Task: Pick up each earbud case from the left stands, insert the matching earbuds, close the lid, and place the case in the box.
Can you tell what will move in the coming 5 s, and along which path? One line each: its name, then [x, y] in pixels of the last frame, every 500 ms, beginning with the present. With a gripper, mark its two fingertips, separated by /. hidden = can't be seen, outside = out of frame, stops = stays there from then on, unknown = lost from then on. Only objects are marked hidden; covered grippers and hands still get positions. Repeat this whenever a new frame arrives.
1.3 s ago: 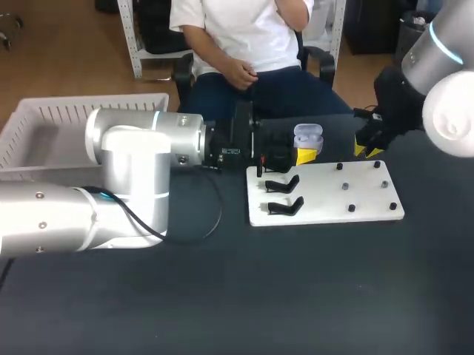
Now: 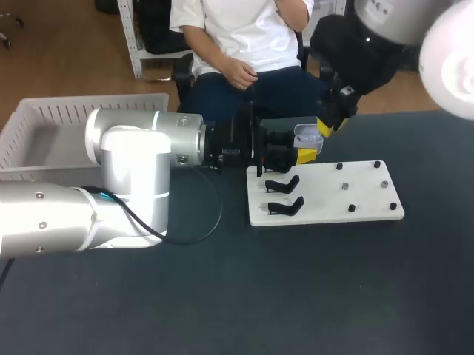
robot's right gripper: [326, 132]/[333, 128] [324, 130]/[331, 126] [325, 132]/[332, 128] [310, 133]/[316, 129] [305, 132]/[312, 129] [305, 134]/[311, 130] [303, 135]/[310, 131] [304, 137]/[310, 133] [304, 138]/[311, 135] [304, 140]/[310, 136] [299, 139]/[310, 132]

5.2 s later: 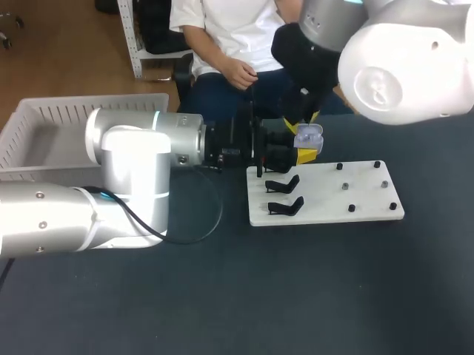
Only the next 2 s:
lavender earbud case: [308, 140] [308, 141] [308, 142] [288, 137] [190, 106]
robot's left gripper: [314, 143]/[315, 152] [314, 143]/[315, 152] [314, 144]/[315, 152] [303, 130]/[305, 139] [200, 97]/[203, 106]
robot's right gripper: [295, 125]/[307, 118] [313, 112]/[327, 108] [313, 123]/[327, 119] [325, 112]/[347, 108] [335, 142]/[377, 131]

